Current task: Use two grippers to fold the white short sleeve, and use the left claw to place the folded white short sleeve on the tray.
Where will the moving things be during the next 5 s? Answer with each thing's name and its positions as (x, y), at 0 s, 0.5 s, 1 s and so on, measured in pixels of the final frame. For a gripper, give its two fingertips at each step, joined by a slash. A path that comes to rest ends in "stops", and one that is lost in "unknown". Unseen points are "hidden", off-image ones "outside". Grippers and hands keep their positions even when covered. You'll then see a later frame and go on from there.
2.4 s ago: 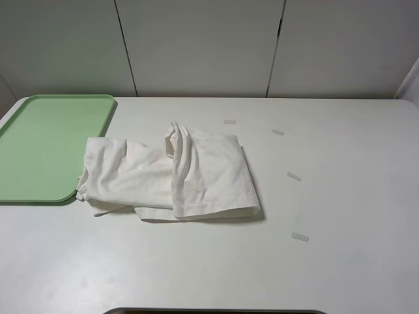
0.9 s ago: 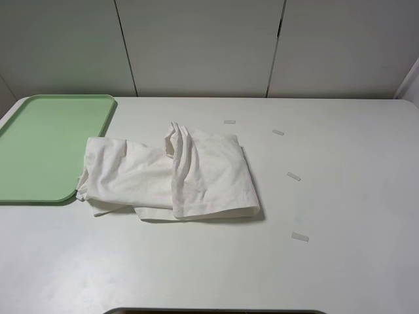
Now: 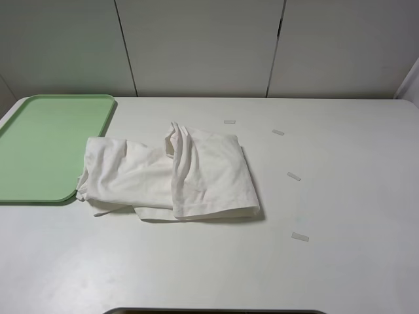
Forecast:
left gripper: outside outside outside outside (85, 156)/(40, 179) (86, 157)/(40, 180) (94, 175)/(48, 198) (98, 177)/(52, 199) (104, 173)/(59, 195) (114, 176)/(73, 198) (113, 175)/(92, 187)

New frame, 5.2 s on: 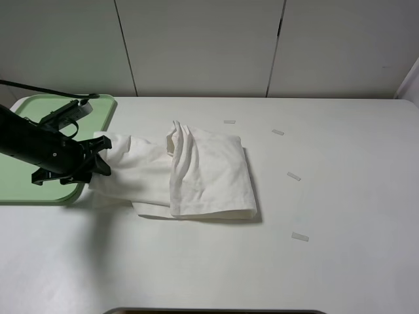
white short-sleeve shirt: (174, 173) (186, 175) (189, 175) (186, 176) (183, 176) (182, 176) (183, 176) (185, 176) (186, 177) (184, 182) (167, 189)
left gripper: (110, 171)/(100, 177) (129, 176)/(124, 179) (134, 177)/(128, 180) (127, 180)/(106, 188) (120, 183)/(83, 195) (119, 184)/(75, 200) (127, 180)/(88, 198) (131, 179)/(105, 192) (129, 187)/(118, 193) (122, 197)/(118, 199) (99, 196)/(94, 197)

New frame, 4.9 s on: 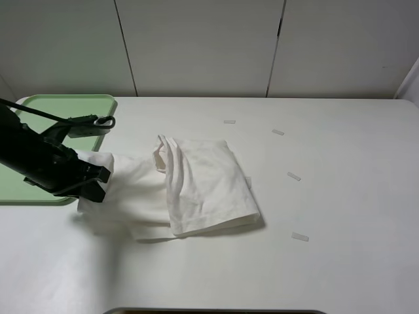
white short-sleeve shirt: (170, 188) (159, 193) (175, 194) (191, 194) (203, 192) (213, 191) (216, 190) stops
left gripper: (103, 197)/(98, 198) (98, 189)/(92, 191) (133, 182)/(128, 184) (168, 175)/(163, 177) (201, 177)/(196, 179) (237, 182)/(228, 184) (270, 183)/(253, 186) (253, 146)/(228, 150) (227, 122)/(195, 126) (186, 135)/(152, 140) (216, 136)/(174, 140)

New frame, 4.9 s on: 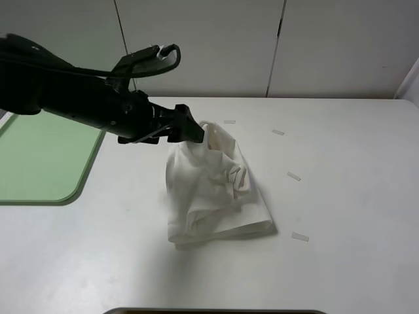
white short-sleeve shirt: (216, 188) (224, 189) (227, 191) (226, 189) (226, 187) (226, 187) (226, 187) (226, 187) (226, 187) (222, 185) (174, 150)
left gripper: (203, 136)/(160, 140) (259, 136)/(217, 142) (288, 155)/(246, 158) (286, 137)/(255, 141) (249, 125)/(225, 130) (191, 161)/(150, 172) (190, 179)/(152, 195) (211, 179)/(173, 196) (217, 184)/(192, 196) (204, 190)/(196, 194) (155, 158)/(151, 160)

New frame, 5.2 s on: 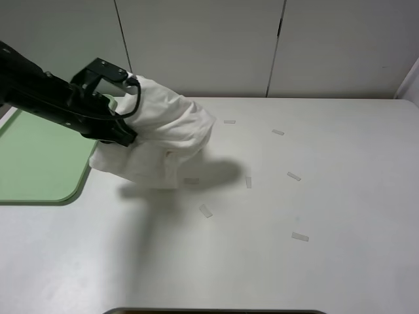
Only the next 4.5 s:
white short-sleeve shirt: (152, 133) (103, 137) (54, 140) (33, 143) (27, 145) (24, 147) (19, 150) (16, 152) stops
left gripper: (132, 141)/(128, 144) (85, 144)/(81, 147) (38, 147)/(34, 149) (20, 150)/(16, 152) (13, 154)/(9, 156) (9, 152)/(4, 154) (10, 148)/(1, 156) (13, 136)/(0, 153) (5, 117)/(0, 138) outside

